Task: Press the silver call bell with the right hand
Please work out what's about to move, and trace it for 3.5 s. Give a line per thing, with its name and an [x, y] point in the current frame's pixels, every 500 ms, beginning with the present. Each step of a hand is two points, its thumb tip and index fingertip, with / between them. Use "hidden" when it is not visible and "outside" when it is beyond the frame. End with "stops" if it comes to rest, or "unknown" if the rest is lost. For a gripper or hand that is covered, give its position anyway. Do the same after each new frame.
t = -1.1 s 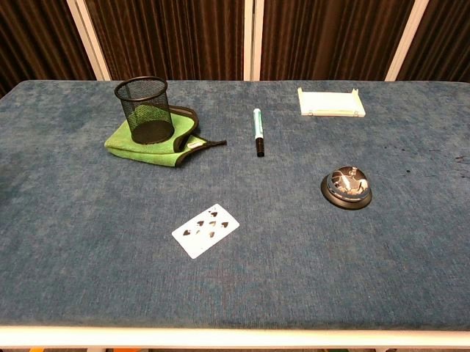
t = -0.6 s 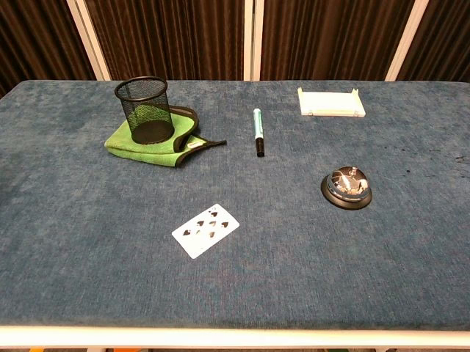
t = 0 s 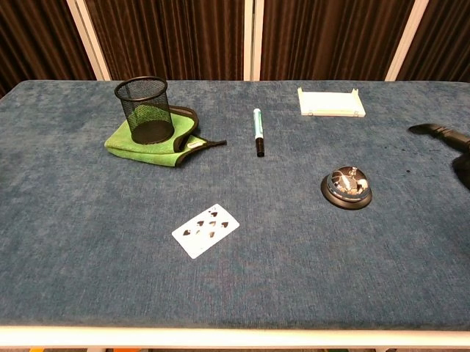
right robot hand: [455, 163]/[409, 129] [409, 184]/[365, 155] [390, 192]/[348, 164] [392, 194]/[349, 164] [394, 187]/[352, 161] [394, 192]/[352, 165] [396, 197]/[352, 166] outside

